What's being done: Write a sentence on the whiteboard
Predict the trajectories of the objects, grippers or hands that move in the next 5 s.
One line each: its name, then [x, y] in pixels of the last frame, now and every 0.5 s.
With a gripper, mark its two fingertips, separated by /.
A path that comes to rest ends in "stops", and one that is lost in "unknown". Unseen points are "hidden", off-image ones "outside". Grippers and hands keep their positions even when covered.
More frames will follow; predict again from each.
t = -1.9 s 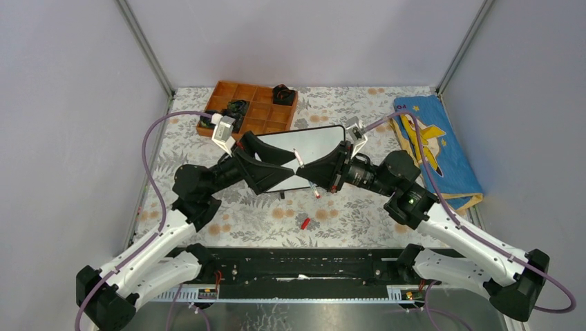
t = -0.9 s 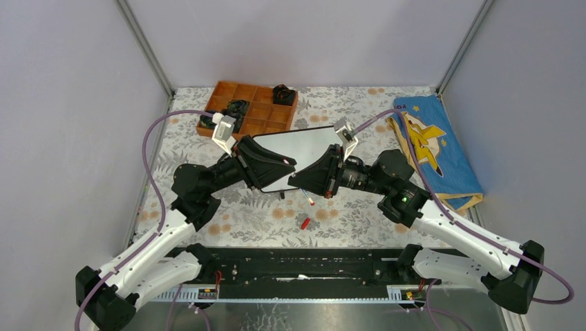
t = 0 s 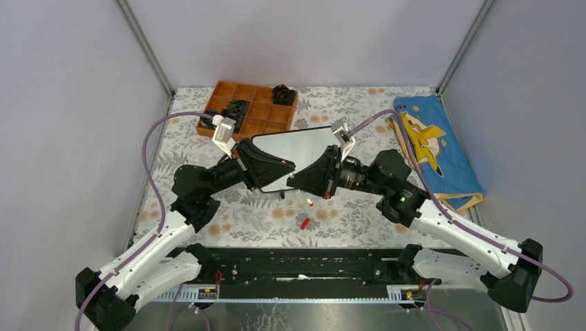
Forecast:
white marker with red tip: [298, 182] [298, 182] [298, 182] [290, 167] [295, 161] [296, 160] [297, 159] [298, 158] [299, 159] stops
robot's left gripper: [295, 164]/[295, 165] [296, 165]/[295, 168] [295, 165]/[295, 165] [283, 151]/[283, 151] [273, 140]/[273, 140] [272, 139]/[272, 139] [272, 139]/[272, 139] [273, 140]/[273, 140] [271, 140]/[271, 140] [274, 144]/[270, 144] [281, 149]/[277, 150]
robot's right gripper: [288, 180]/[288, 180] [288, 178]/[288, 178] [289, 182]/[291, 173] [296, 178]/[302, 161] [289, 165]/[295, 154] [284, 160]/[289, 152] [283, 158]/[286, 152] [284, 154]/[286, 151] [283, 155]/[284, 152] [285, 157]/[286, 156] [289, 163]/[289, 161]

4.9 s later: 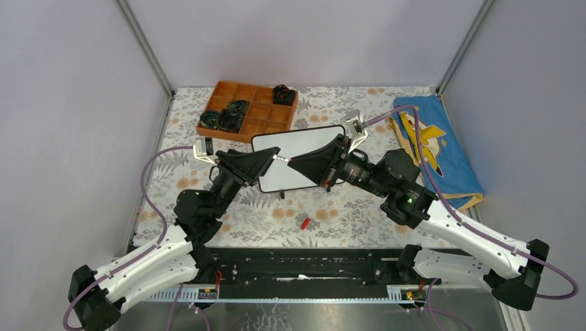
white marker with red tip: [300, 163] [299, 164] [294, 160] [293, 158] [292, 158] [292, 158] [290, 156] [318, 155] [340, 166] [335, 174] [332, 177]
robot's left gripper: [279, 148]/[276, 149] [277, 149]/[277, 149] [270, 142]/[270, 142] [268, 142]/[268, 142] [269, 141]/[269, 141] [269, 142]/[269, 142] [271, 144]/[266, 142] [246, 140]/[260, 138] [229, 156]/[251, 151] [239, 169]/[256, 163] [246, 155]/[266, 154]
robot's right gripper: [289, 161]/[290, 160] [282, 163]/[283, 162] [278, 160]/[283, 149] [275, 156]/[279, 149] [273, 156]/[276, 151] [274, 155]/[276, 152] [274, 154]/[275, 153] [322, 147]/[323, 147] [339, 164]/[340, 164] [334, 172]/[336, 171] [327, 174]/[328, 173]

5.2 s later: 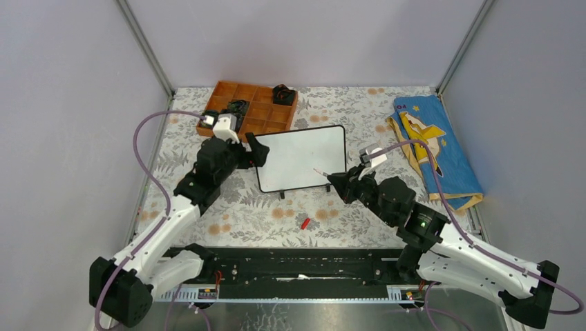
white marker with red tip: [332, 177] [332, 177] [317, 174] [314, 171] [318, 170] [319, 170] [319, 170] [315, 173] stops
robot's left gripper: [246, 148]/[267, 147] [233, 126]/[254, 121] [241, 149]/[254, 141] [247, 132]/[258, 128] [242, 122]/[253, 118] [213, 117]/[230, 105] [221, 144]/[231, 136] [246, 137]/[251, 138] [231, 134]/[237, 130] [227, 137]/[231, 131] [246, 151]/[250, 148]
robot's right gripper: [330, 175]/[331, 175] [331, 174]/[333, 173] [312, 170]/[313, 169] [312, 167]/[314, 167] [318, 167]/[320, 166] [317, 169]/[319, 168] [319, 169]/[320, 168] [314, 171]/[316, 170] [311, 170]/[312, 170] stops

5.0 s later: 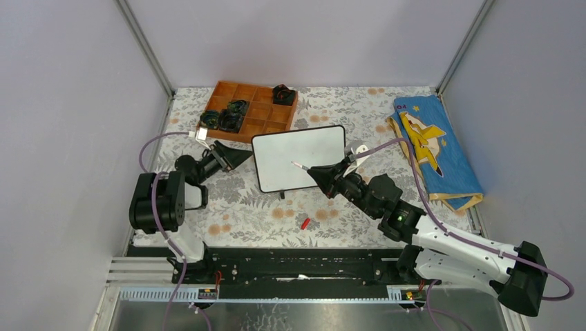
white marker with red tip: [311, 171] [309, 172] [307, 173] [305, 174] [302, 174] [296, 167] [290, 163] [288, 161] [285, 159] stops
robot's left gripper: [245, 150]/[250, 148] [253, 153]/[256, 152] [256, 154]/[257, 154] stops
robot's right gripper: [309, 169]/[311, 168] [307, 170]/[308, 169] [305, 171]/[306, 170] [303, 173]/[304, 172] [300, 172]/[301, 171] [296, 163]/[297, 162] [287, 157]/[289, 156] [284, 156]/[285, 155] [280, 153]/[282, 153] stops

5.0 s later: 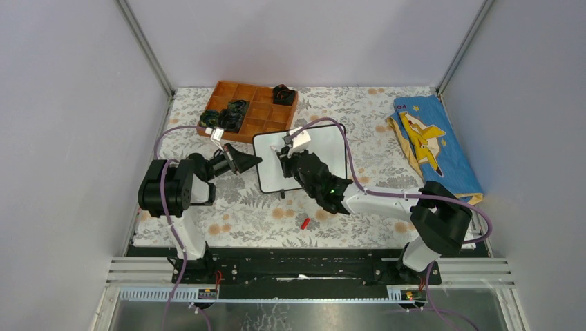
white marker with red tip: [283, 158] [286, 162] [288, 160] [288, 158] [288, 161] [290, 163] stops
robot's right gripper: [279, 152]/[281, 152] [283, 157]/[284, 157] [285, 154]/[286, 153] [287, 152]/[289, 151] [286, 154]/[288, 154] [283, 163]/[285, 162] [287, 165]/[289, 164] [292, 161]/[293, 160] stops

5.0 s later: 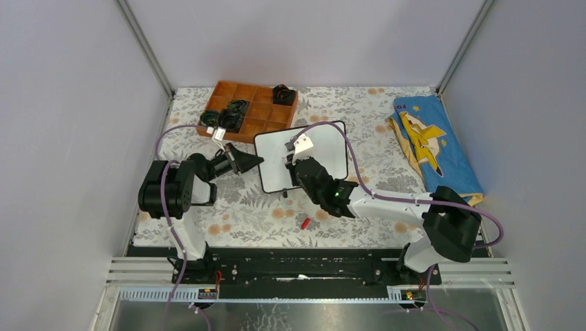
white marker with red tip: [290, 166] [291, 166] [290, 164] [288, 163] [290, 164] [299, 163] [300, 163] [299, 164] [300, 166] stops
robot's right gripper: [291, 162]/[292, 162] [294, 161]/[295, 160] [292, 156]/[293, 155] [289, 157]/[290, 156] [290, 161]/[291, 160] [295, 156]/[297, 155] [297, 156]/[299, 155] [296, 159]/[298, 158] [298, 163]/[300, 163] [303, 163]/[304, 162] [304, 159]/[305, 158]

